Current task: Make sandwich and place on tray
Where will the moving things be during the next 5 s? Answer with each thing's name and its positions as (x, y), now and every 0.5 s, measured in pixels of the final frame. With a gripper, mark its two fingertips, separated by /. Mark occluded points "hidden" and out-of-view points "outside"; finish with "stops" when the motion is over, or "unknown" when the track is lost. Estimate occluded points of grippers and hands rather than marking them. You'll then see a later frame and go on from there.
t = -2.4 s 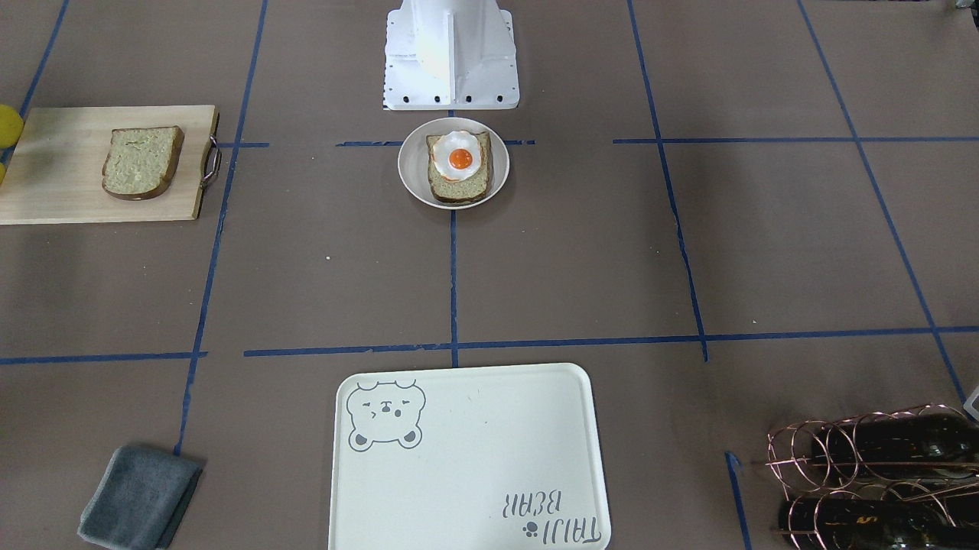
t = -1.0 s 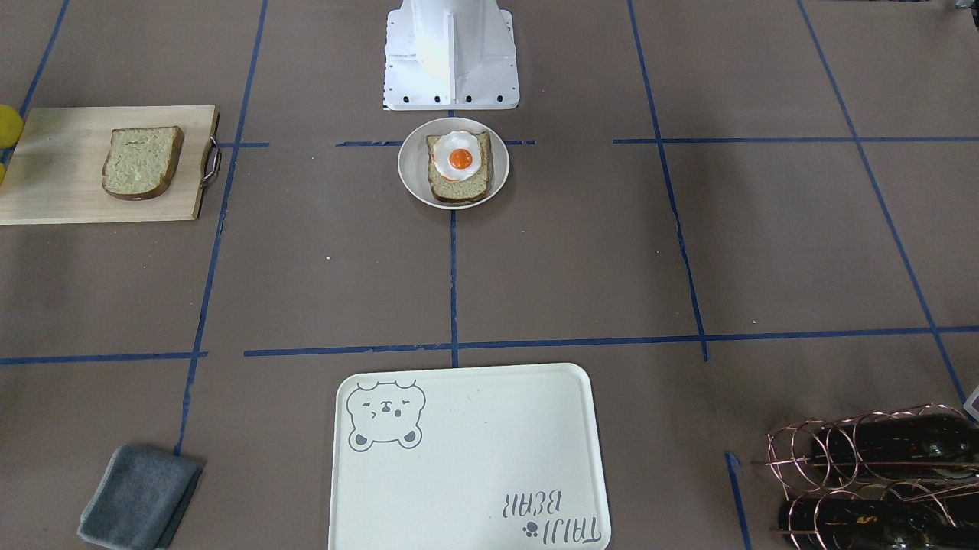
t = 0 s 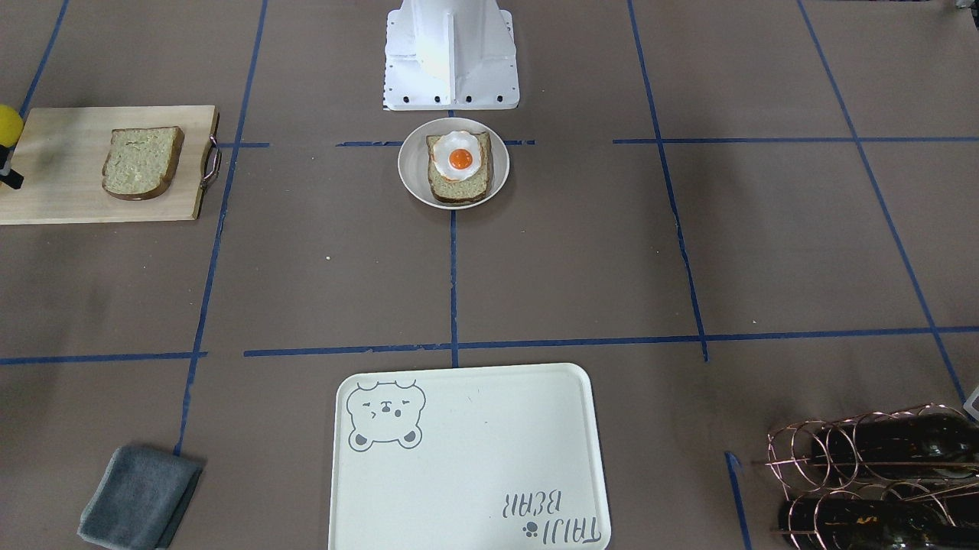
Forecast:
bread slice: (142, 162) (142, 162) (142, 162) (141, 162) (151, 159) (163, 156) (175, 153) (267, 152) (363, 152) (452, 151) (457, 147)
robot's right gripper: (54, 177)/(5, 185) (98, 171)/(53, 174) (127, 168)/(86, 171) (125, 167)/(96, 169) (118, 168)/(112, 169) (123, 166)/(118, 166) (143, 155)/(140, 156) (253, 155)/(251, 156) (379, 154)/(377, 155) (428, 154)/(426, 155) (434, 152)/(432, 154)

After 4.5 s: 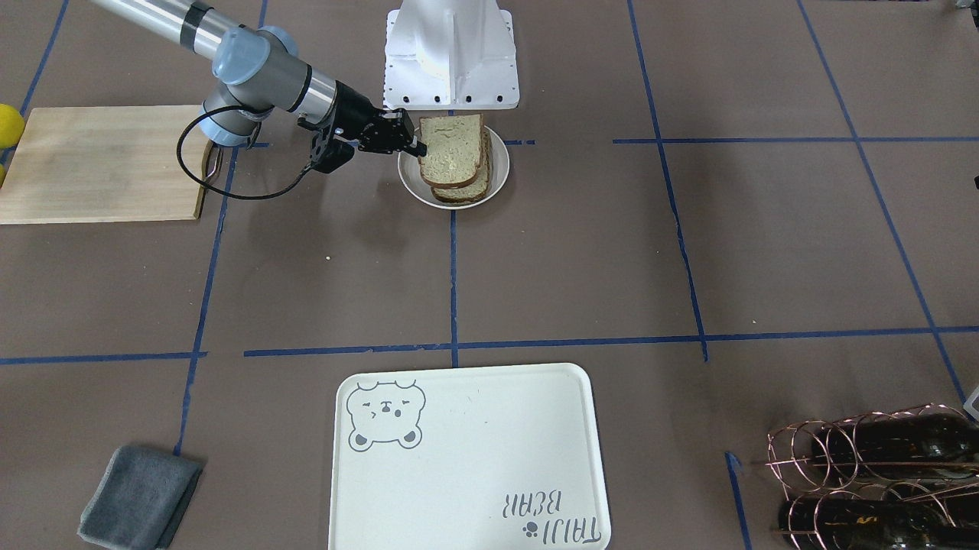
robot's left gripper: outside outside outside/(965, 191) (898, 222)/(849, 202) (728, 185)/(688, 171) (614, 158)/(582, 152) (550, 175)/(521, 172) (530, 167)/(507, 165) (521, 161)/(508, 160) (517, 158)/(507, 156) (511, 155)/(503, 154)
robot's right gripper: (426, 155)/(424, 156) (434, 152)/(432, 153) (442, 151)/(427, 159) (423, 152)/(393, 169) (298, 191)/(269, 201) (236, 199)/(207, 210) stops

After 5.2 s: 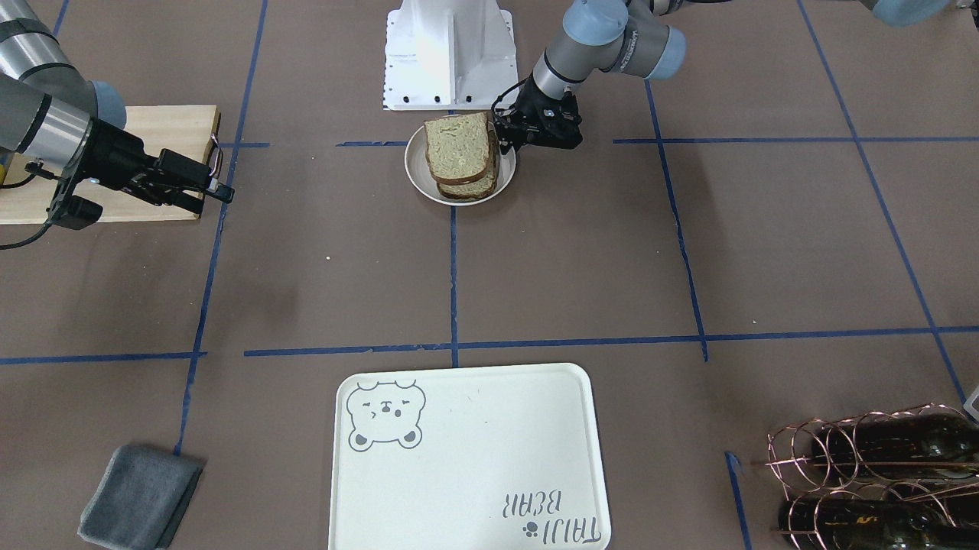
bread slice: (457, 147) (456, 144) (438, 164) (434, 238) (430, 312) (443, 393) (452, 454) stops
white plate: (459, 160) (458, 157) (443, 176) (439, 247) (436, 317) (449, 396) (458, 456) stops
bread slice with fried egg: (467, 162) (464, 159) (449, 177) (446, 246) (442, 314) (455, 391) (465, 450) stops
robot's left gripper: (510, 155)/(502, 154) (506, 153)/(503, 153) (486, 145)/(484, 145) (470, 177)/(469, 178) (469, 268)/(467, 269) (471, 361)/(470, 363) (477, 394)/(476, 397) (479, 396)/(477, 400) (504, 360)/(497, 370) (593, 282)/(580, 286) (744, 248)/(725, 245)
robot's right gripper: (232, 199)/(204, 210) (232, 197)/(204, 208) (223, 189)/(195, 201) (208, 189)/(181, 201) (187, 184)/(162, 196) (183, 183)/(158, 195) (182, 182)/(157, 194) (181, 183)/(156, 194) (162, 191)/(138, 201) (100, 224)/(72, 229) (23, 245)/outside

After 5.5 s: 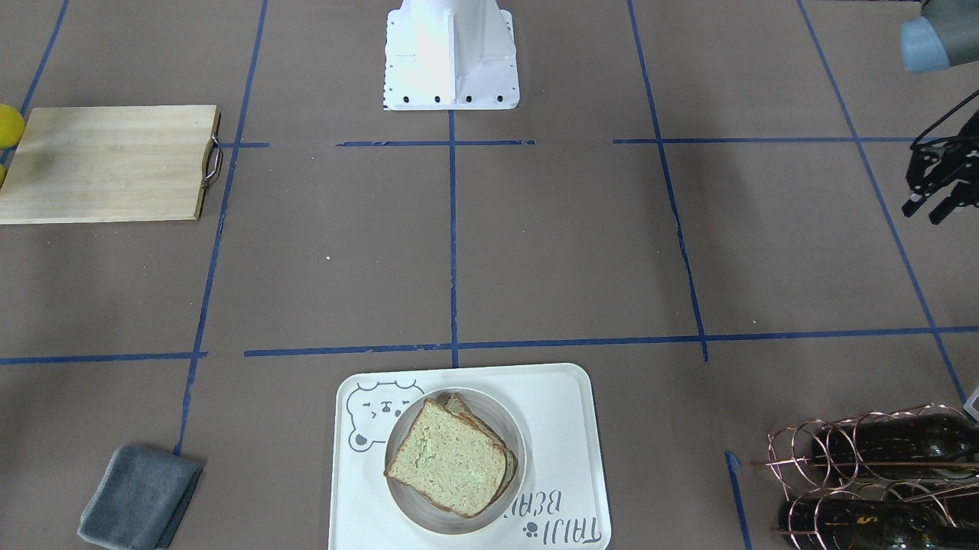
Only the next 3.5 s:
robot's left gripper: (928, 224)/(903, 217) outside outside outside outside outside outside outside

